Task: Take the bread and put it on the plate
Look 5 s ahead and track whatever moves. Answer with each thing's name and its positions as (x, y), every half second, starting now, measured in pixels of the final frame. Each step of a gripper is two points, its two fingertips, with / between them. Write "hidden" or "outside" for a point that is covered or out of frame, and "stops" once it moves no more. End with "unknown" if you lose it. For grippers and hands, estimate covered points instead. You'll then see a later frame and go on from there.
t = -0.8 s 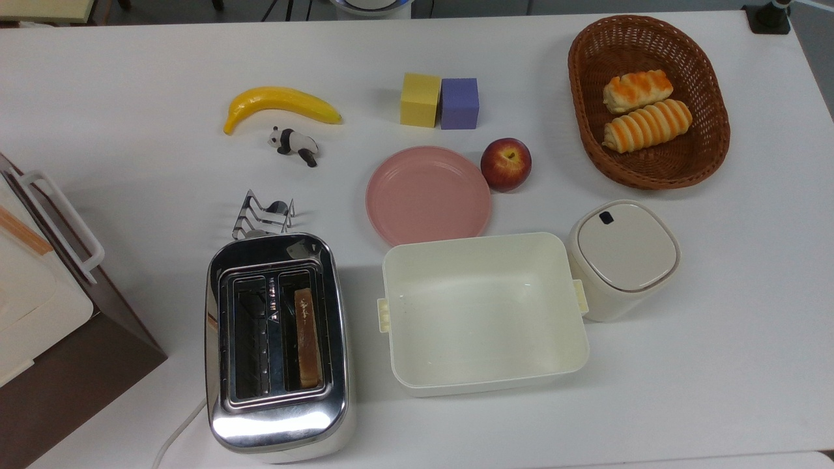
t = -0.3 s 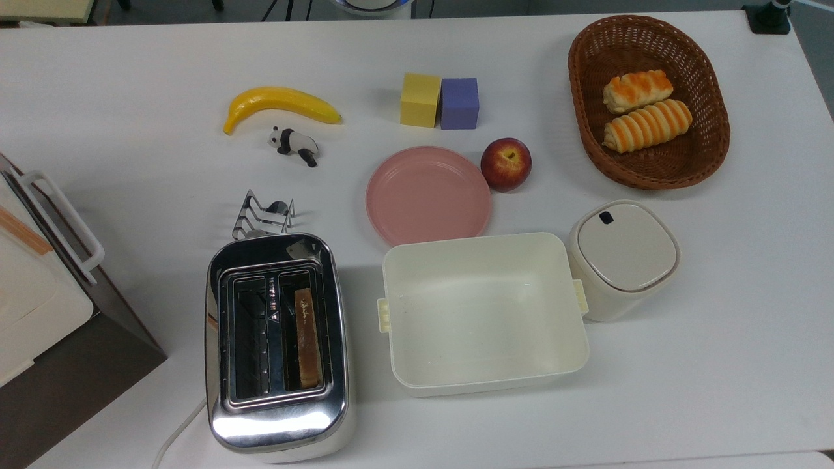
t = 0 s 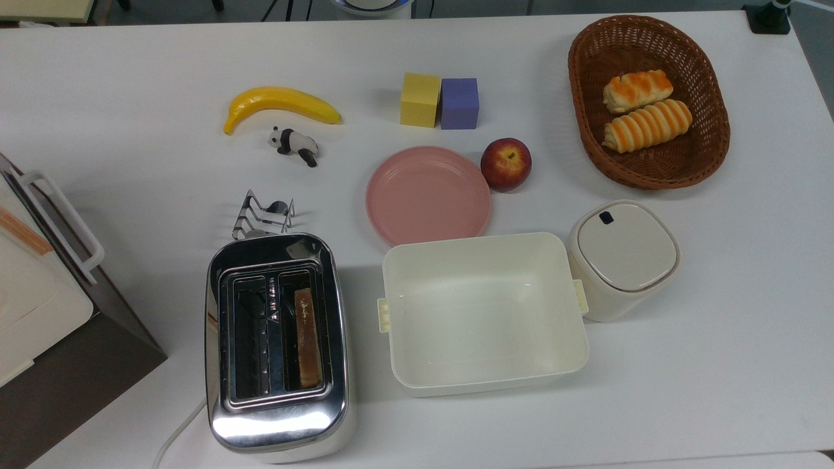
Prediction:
slice of brown bread: (310, 340) (310, 340) (310, 340) (310, 340) (310, 340) (310, 340) (308, 340) (298, 337) (280, 313) (278, 224) (377, 69)
gripper: outside (233, 90)/(314, 92) (212, 236)/(298, 240) (253, 296)/(336, 295) (261, 301)/(343, 298) (257, 305)/(337, 303) (279, 317)/(318, 316) (293, 318)/(303, 318) (267, 277)/(278, 277) (265, 181)/(276, 182) (369, 7)/(379, 7)

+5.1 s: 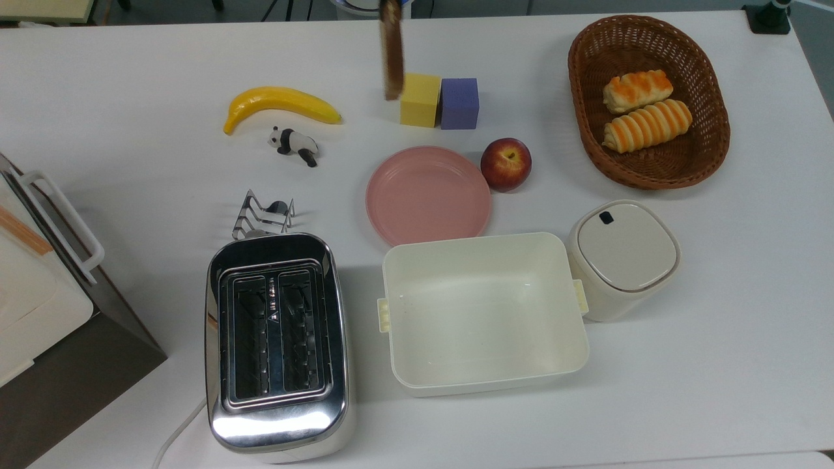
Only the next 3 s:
slice of brown bread: (392, 46) (398, 111) (406, 141) (410, 156) (425, 181) (434, 197) (434, 198)
gripper: (385, 19)/(395, 19) (394, 94)/(402, 94) (399, 131)/(407, 130) (412, 142)/(419, 141) (393, 144)/(437, 139) (381, 140)/(445, 134) outside/(306, 4)

